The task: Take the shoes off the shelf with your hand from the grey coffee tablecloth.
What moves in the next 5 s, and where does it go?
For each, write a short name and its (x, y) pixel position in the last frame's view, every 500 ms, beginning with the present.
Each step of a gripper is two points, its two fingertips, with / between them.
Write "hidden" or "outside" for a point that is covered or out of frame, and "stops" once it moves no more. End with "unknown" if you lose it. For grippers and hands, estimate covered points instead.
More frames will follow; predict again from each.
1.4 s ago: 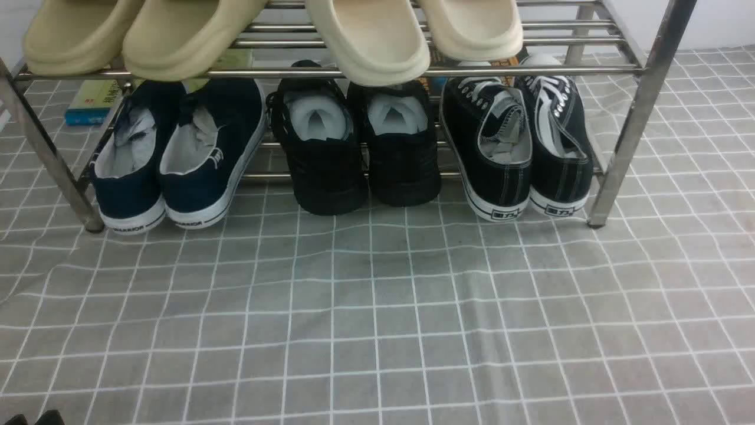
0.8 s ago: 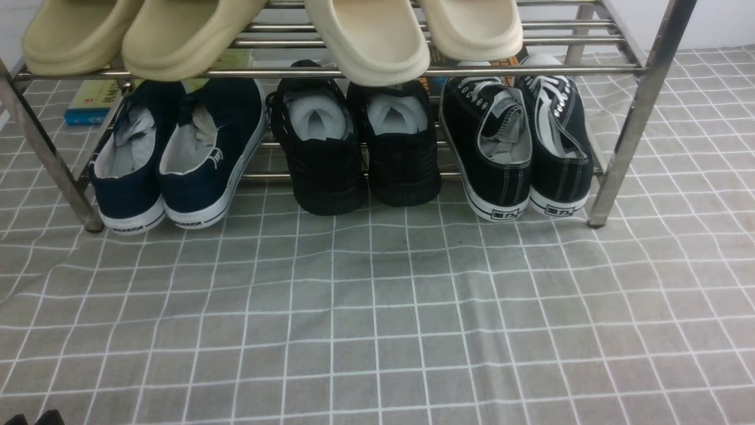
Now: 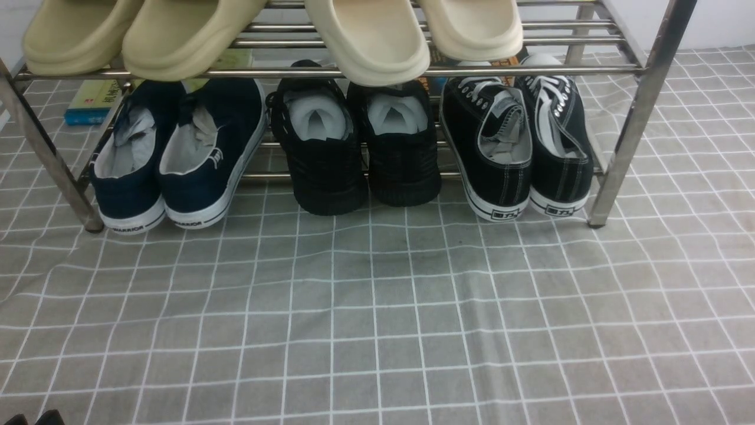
black canvas sneaker with white laces: (487, 144) (487, 144) (487, 144) (487, 144) (487, 144) (487, 144) (507, 153) (523, 143) (531, 234) (522, 323) (484, 301)
robot's right gripper: outside outside outside (572, 214)/(596, 211) (464, 155)/(499, 140) (473, 164)/(484, 159) (508, 158)/(509, 157) (525, 132)/(526, 131) (522, 237)/(524, 236) (510, 314)/(512, 313) (468, 308)/(474, 306)

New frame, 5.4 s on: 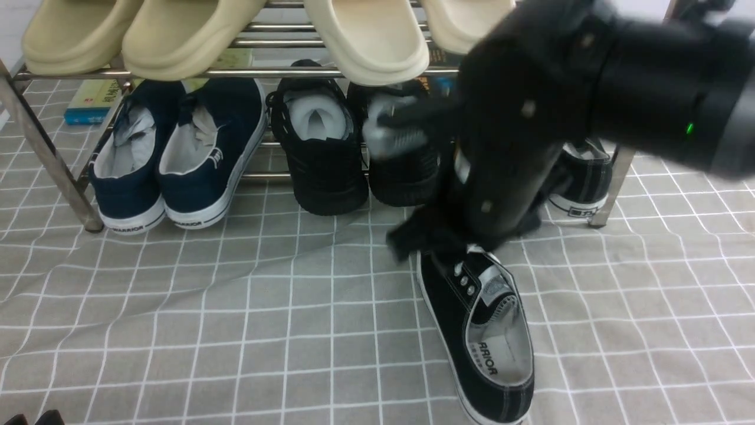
black canvas sneaker with white laces: (560, 141) (560, 141) (569, 151) (579, 178) (590, 256) (580, 275) (570, 299) (565, 312) stops
robot's right gripper: (442, 268)/(481, 251) (535, 174)/(570, 161) (542, 174)/(570, 162) (585, 194)/(587, 194) (571, 299)/(573, 298) (558, 329)/(561, 328) (553, 356)/(558, 354) (551, 367)/(583, 356) (716, 298)/(716, 298) (685, 306)/(685, 306) (684, 307)/(685, 306)

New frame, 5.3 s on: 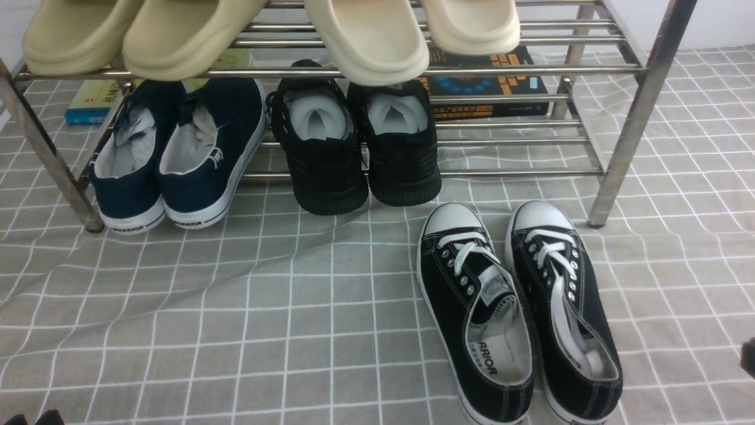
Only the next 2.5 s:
robot's right gripper: (741, 353)/(743, 352) outside outside stops

